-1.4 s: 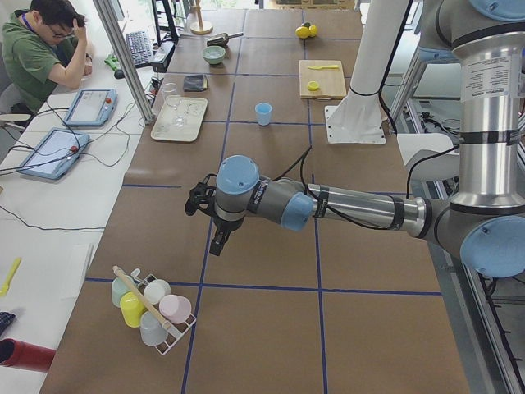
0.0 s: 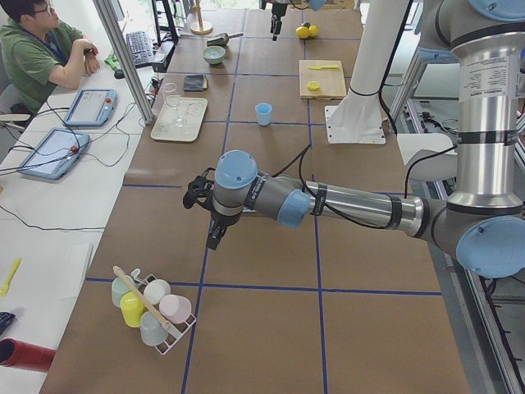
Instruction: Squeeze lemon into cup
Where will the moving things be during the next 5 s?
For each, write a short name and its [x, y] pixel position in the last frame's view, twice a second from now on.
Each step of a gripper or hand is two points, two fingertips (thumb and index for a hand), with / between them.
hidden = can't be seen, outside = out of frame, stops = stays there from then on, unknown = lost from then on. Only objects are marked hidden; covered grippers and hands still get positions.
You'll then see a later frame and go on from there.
hand on the left: [90, 46]/[98, 51] [93, 45]/[101, 50] [94, 43]/[102, 49] [74, 34]/[83, 35] [39, 20]/[50, 15] [36, 21]/[46, 14] [32, 22]/[43, 14] [30, 23]/[39, 14] [30, 23]/[40, 15] [29, 27]/[40, 21] [29, 32]/[39, 29]
robot's right gripper: [273, 42]/[271, 35] [291, 65]/[290, 56] [303, 77]/[301, 68] [310, 83]/[308, 74] [312, 88]/[310, 79] [312, 90]/[310, 80] [313, 90]/[311, 82] [313, 90]/[311, 83] [312, 90]/[311, 83] [312, 89]/[310, 83] [308, 85]/[307, 82]

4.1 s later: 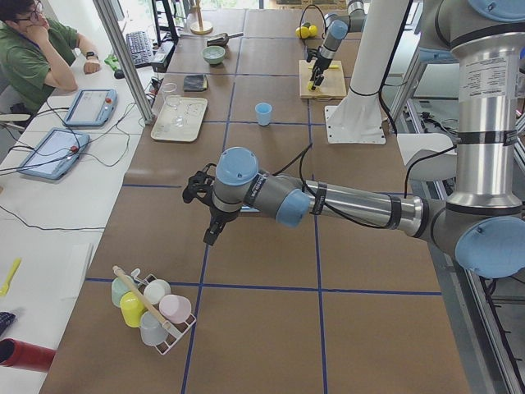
yellow lemon slice: [311, 85] [309, 84] [307, 83] [299, 79] [287, 81] [271, 89] [258, 97] [260, 98] [262, 98] hidden hidden
hand on the left: [30, 23]/[40, 15] [29, 28]/[40, 23] [29, 33]/[40, 30] [32, 30]/[42, 26] stops
robot's right gripper: [312, 90]/[311, 83] [311, 88]/[310, 82] [306, 85]/[306, 82] [302, 86]/[302, 83] [288, 86]/[289, 82] [268, 95]/[269, 91] [259, 105]/[260, 101] [262, 106]/[263, 100] stops

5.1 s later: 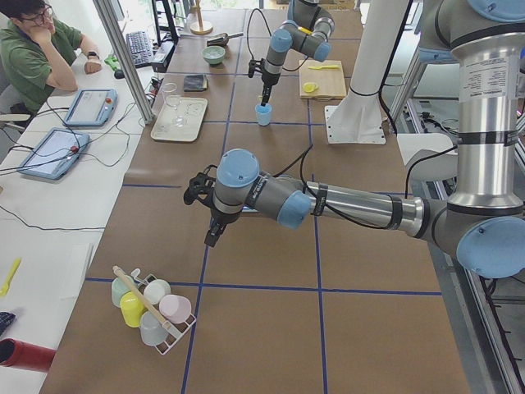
steel muddler with black tip: [248, 209] [248, 209] [248, 209] [248, 209] [248, 209] [248, 209] [248, 209] [248, 209] [247, 208] [246, 207] [237, 183]
robot's left gripper: [212, 241]/[227, 217] [213, 241]/[227, 217] [207, 230]/[223, 207] [191, 209]/[210, 188] [210, 191]/[224, 170] [223, 195]/[229, 175] [225, 214]/[228, 200] [229, 216]/[231, 204] [232, 214]/[234, 204] [233, 212]/[234, 206] [226, 192]/[228, 187]
robot's right gripper: [263, 106]/[263, 99] [262, 106]/[263, 96] [254, 98]/[255, 86] [236, 66]/[234, 55] [234, 27]/[228, 19] [249, 3]/outside outside stops

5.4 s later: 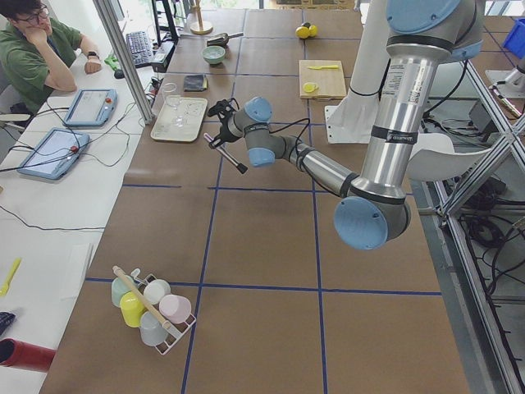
steel muddler with black tip: [226, 153] [235, 118] [245, 84] [248, 80] [249, 86] [252, 91] [254, 95] [255, 95] [254, 86] [251, 83] [237, 108]
robot's left gripper: [211, 148]/[216, 144] [215, 106]/[220, 103] [235, 70]/[240, 67] [236, 69]/[241, 66] [240, 77]/[245, 74] [242, 79]/[246, 76] [245, 85]/[249, 81] [247, 89]/[251, 86] [248, 78]/[252, 75] [242, 70]/[246, 67] [227, 85]/[231, 83]

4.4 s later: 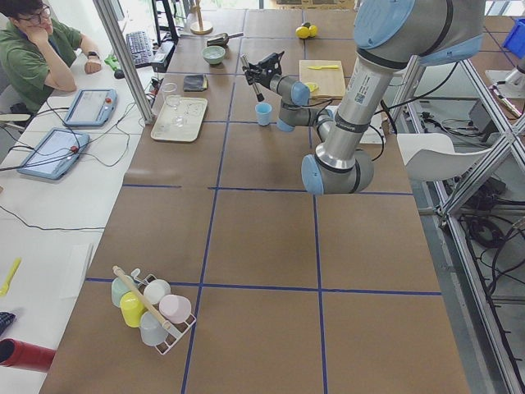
steel muddler with black tip: [253, 79] [239, 104] [226, 129] [229, 157] [236, 186] [242, 199] [246, 199] [251, 199] [254, 200] stops
hand on the left: [26, 30]/[38, 26] [26, 30]/[38, 26] [26, 30]/[38, 26] [26, 31]/[37, 28] [25, 34]/[36, 31] [24, 34]/[35, 32] [24, 33]/[34, 31] [23, 32]/[33, 30] [23, 33]/[30, 29] [29, 37]/[32, 31] [64, 44]/[70, 43]
robot's left gripper: [243, 68]/[248, 65] [230, 81]/[234, 78] [212, 119]/[216, 118] [210, 164]/[214, 162] [217, 197]/[220, 194] [230, 201]/[232, 197] [236, 194]/[238, 189] [237, 196]/[237, 192] [239, 207]/[240, 202] [239, 208]/[241, 203] [238, 211]/[242, 196]

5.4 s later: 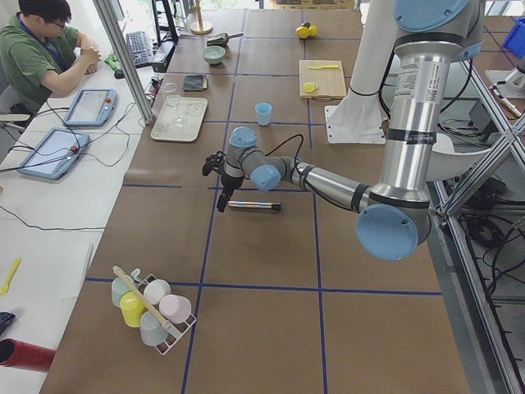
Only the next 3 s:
robot's left gripper: [222, 211]/[230, 195] [188, 235]/[206, 217] [202, 288]/[217, 260] [219, 287]/[230, 257] [218, 286]/[230, 256] stops

